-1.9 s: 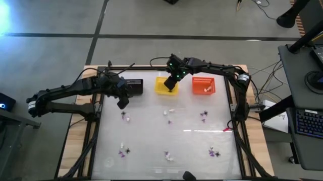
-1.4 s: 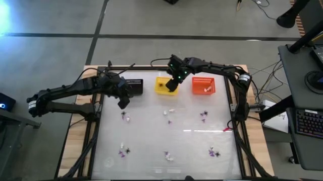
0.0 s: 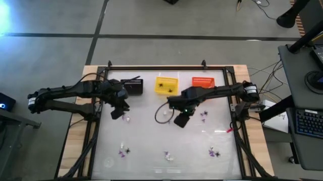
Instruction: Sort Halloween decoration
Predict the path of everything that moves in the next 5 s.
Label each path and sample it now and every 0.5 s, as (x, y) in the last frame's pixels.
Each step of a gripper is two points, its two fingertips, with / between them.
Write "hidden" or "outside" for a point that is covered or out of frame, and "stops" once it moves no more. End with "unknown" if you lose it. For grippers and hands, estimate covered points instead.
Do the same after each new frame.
robot's left gripper: (129, 108)/(129, 110) (128, 110)/(128, 112) (127, 114)/(127, 117) (127, 116)/(126, 119) (127, 116)/(126, 119) (127, 116)/(126, 119) (127, 116)/(127, 119) (127, 116)/(127, 119) (127, 112)/(126, 115) (126, 108)/(125, 111) (126, 108)/(126, 111)
robot's right gripper: (185, 120)/(187, 118) (193, 136)/(194, 134) (207, 143)/(209, 142) (212, 147)/(214, 147) (213, 149)/(215, 149) (213, 150)/(215, 149) (214, 149)/(214, 149) (214, 146)/(214, 146) (207, 138)/(207, 138) (207, 140)/(207, 140) (204, 141)/(208, 141)

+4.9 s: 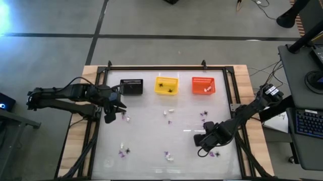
robot's left gripper: (126, 108)/(126, 111) (126, 108)/(126, 111) (126, 108)/(126, 111) (126, 108)/(126, 111) (126, 108)/(126, 111) (126, 108)/(125, 111) (126, 99)/(127, 102) (128, 100)/(129, 103) (130, 101)/(131, 103) (130, 101)/(131, 103) (125, 103)/(127, 106)
robot's right gripper: (204, 142)/(207, 141) (203, 141)/(208, 141) (203, 141)/(207, 141) (202, 140)/(206, 140) (204, 141)/(205, 141) (202, 142)/(202, 142) (193, 127)/(193, 127) (197, 96)/(197, 96) (203, 82)/(203, 82) (202, 84)/(204, 84) (199, 76)/(202, 75)

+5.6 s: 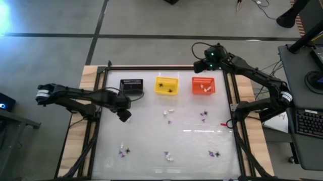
black toy spider: hidden hidden hidden hidden hidden hidden hidden (161, 82) hidden hidden (164, 91)
robot's left gripper: (120, 109)/(123, 111) (123, 112)/(125, 114) (122, 112)/(124, 115) (124, 114)/(124, 115) (126, 114)/(126, 114) (140, 94)/(140, 94) (154, 81)/(154, 81) (159, 83)/(159, 83) (160, 84)/(161, 85) (159, 82)/(159, 84) (148, 87)/(149, 89)
robot's right gripper: (196, 64)/(200, 63) (196, 69)/(200, 67) (194, 73)/(198, 71) (194, 74)/(197, 72) (194, 74)/(197, 72) (194, 73)/(197, 72) (194, 73)/(197, 71) (194, 73)/(197, 71) (194, 73)/(197, 71) (193, 73)/(197, 72) (187, 85)/(190, 83)

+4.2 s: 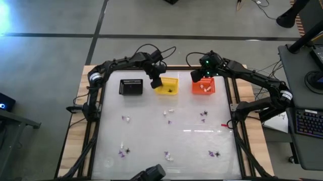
robot's left gripper: (161, 83)/(161, 85) (155, 83)/(155, 85) (143, 92)/(144, 95) (135, 99)/(136, 102) (132, 98)/(132, 101) (130, 98)/(130, 101) stops
robot's right gripper: (194, 73)/(197, 71) (191, 76)/(194, 75) (185, 92)/(187, 90) (179, 104)/(181, 101) (170, 115)/(171, 112) (168, 124)/(170, 120) (167, 119)/(169, 117) (167, 121)/(170, 119) (168, 123)/(171, 121) (172, 122)/(172, 122) (171, 120)/(171, 120)

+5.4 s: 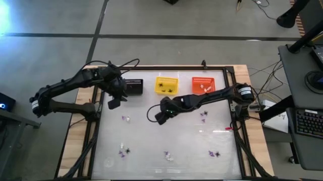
robot's left gripper: (127, 97)/(126, 101) (124, 96)/(124, 100) (123, 95)/(123, 99) (124, 93)/(124, 97) (123, 93)/(123, 97) (123, 93)/(123, 97) (123, 93)/(123, 97) (122, 95)/(122, 98) (123, 100)/(123, 103) (121, 100)/(121, 103) (120, 100)/(120, 103)
robot's right gripper: (161, 115)/(161, 115) (153, 100)/(153, 99) (150, 86)/(150, 86) (142, 83)/(142, 83) (134, 85)/(134, 85) (135, 84)/(136, 84) (135, 84)/(137, 83) (148, 89)/(149, 87) (170, 101)/(172, 99) (176, 116)/(179, 114) (179, 134)/(181, 132)

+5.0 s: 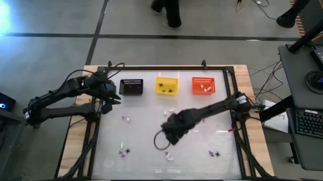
robot's right gripper: (179, 134)/(181, 132) (173, 156)/(174, 152) (170, 160)/(171, 156) (172, 160)/(172, 157) (172, 161)/(172, 157) (172, 159)/(172, 159) (173, 157)/(173, 157) (180, 139)/(180, 139) (185, 112)/(185, 112) (196, 93)/(196, 93) (205, 87)/(205, 87)

